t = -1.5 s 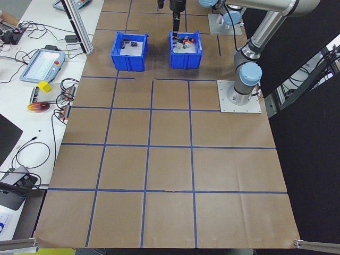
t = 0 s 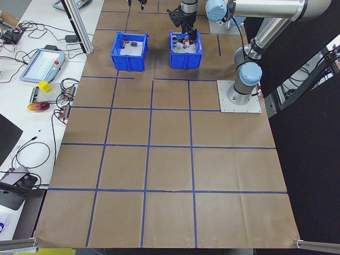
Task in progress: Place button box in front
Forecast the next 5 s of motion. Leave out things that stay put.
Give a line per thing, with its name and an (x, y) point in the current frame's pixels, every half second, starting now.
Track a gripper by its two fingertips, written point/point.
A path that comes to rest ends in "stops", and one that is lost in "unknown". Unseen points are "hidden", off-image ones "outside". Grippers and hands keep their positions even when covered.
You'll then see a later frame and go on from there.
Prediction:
blue bin of colorful buttons: (186, 50) (186, 50) (186, 50) (186, 50) (186, 50) (186, 50) (181, 50) (172, 50) (154, 52) (141, 53) (138, 51)
blue bin of black parts: (130, 52) (130, 52) (130, 52) (129, 52) (128, 52) (127, 51) (121, 38) (118, 25) (119, 12) (124, 5) (131, 5)
left gripper: (130, 6)/(142, 10) (126, 27)/(141, 28) (132, 38)/(147, 38) (137, 43)/(149, 44) (139, 45)/(147, 46) (141, 47)/(144, 48) (136, 34)/(139, 35) (132, 26)/(135, 27) outside outside outside
right gripper: (192, 43)/(184, 37) (202, 43)/(190, 39) (206, 44)/(192, 42) (206, 45)/(193, 44) (204, 45)/(194, 45) (202, 46)/(195, 46) (197, 45)/(192, 44) (188, 45)/(184, 44) (170, 46)/(167, 46) (159, 46)/(155, 46) (157, 44)/(150, 43)

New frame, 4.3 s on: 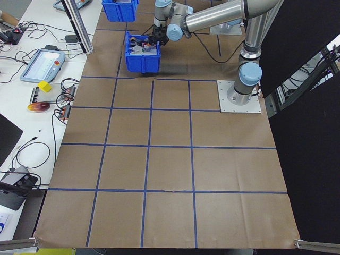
blue bin of colorful buttons: (143, 53) (139, 52) (136, 51) (132, 49) stops
blue bin of black parts: (121, 5) (128, 5) (136, 5) (143, 6) (151, 4) (159, 6) (166, 15) (172, 28) (177, 36) (179, 42) (180, 44)
left gripper: outside outside outside outside outside outside (178, 9)/(181, 9) (185, 22)/(188, 22) (190, 30)/(192, 30) (191, 35)/(196, 36) (188, 36)/(198, 37)
right gripper: (160, 47)/(157, 47) (158, 45)/(152, 44) (156, 43)/(147, 41) (155, 40)/(142, 38) (161, 38)/(150, 33) (163, 39)/(156, 32) (164, 40)/(162, 33) (164, 42)/(164, 35) (165, 44)/(165, 36) stops

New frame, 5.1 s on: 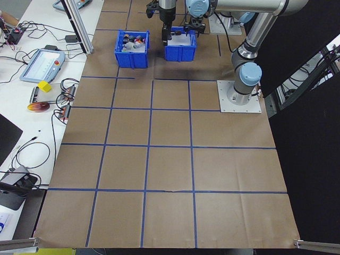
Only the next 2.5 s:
left gripper: (188, 37)/(198, 37) (189, 24)/(201, 24) (189, 15)/(203, 15) outside outside outside

